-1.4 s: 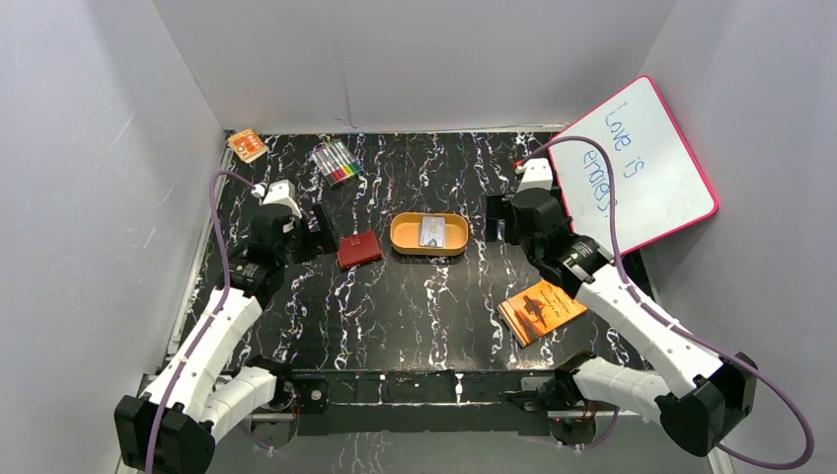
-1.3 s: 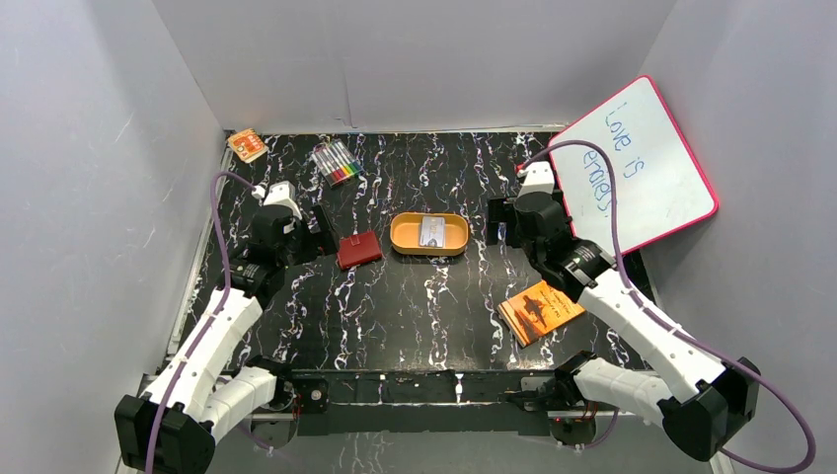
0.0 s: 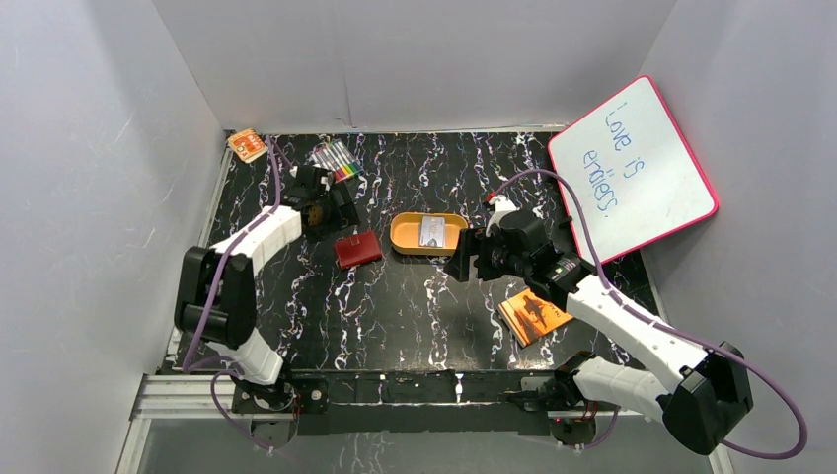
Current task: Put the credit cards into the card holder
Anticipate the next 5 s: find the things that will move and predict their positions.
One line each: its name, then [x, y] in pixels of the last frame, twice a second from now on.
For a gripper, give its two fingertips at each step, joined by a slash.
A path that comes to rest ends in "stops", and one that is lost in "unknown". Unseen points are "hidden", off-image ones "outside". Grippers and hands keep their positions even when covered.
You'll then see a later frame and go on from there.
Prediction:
red card holder: [358, 250] [361, 254] [365, 257] [368, 261] [368, 261] [368, 261] [375, 266] [388, 275] [418, 296] [433, 306] [434, 306]
robot's left gripper: [329, 235]/[358, 222] [340, 240]/[363, 230] [350, 277]/[369, 268] [341, 288]/[361, 276] [324, 287]/[344, 274] [321, 288]/[341, 274] [323, 289]/[343, 276] [324, 290]/[344, 277] [349, 301]/[369, 292] [389, 308]/[410, 303] [408, 304]/[429, 300]
robot's right gripper: [445, 267]/[473, 263] [444, 270]/[470, 265] [433, 284]/[459, 279] [416, 294]/[441, 293] [391, 275]/[414, 279] [374, 269]/[395, 275] [371, 267]/[389, 272] [382, 277]/[388, 278] [438, 313]/[448, 314] [444, 310]/[462, 313] [443, 313]/[459, 316]

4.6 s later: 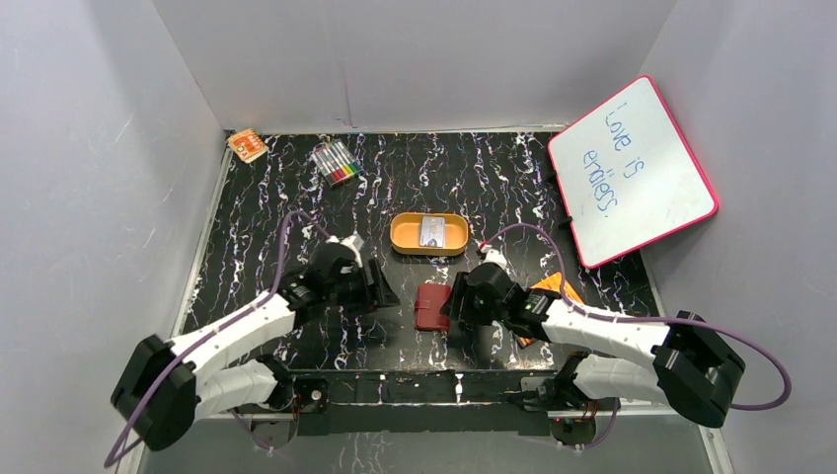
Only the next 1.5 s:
robot's left gripper: [378, 308]/[399, 301] [405, 306]/[426, 301] [417, 302]/[425, 300] [420, 303]/[426, 301]

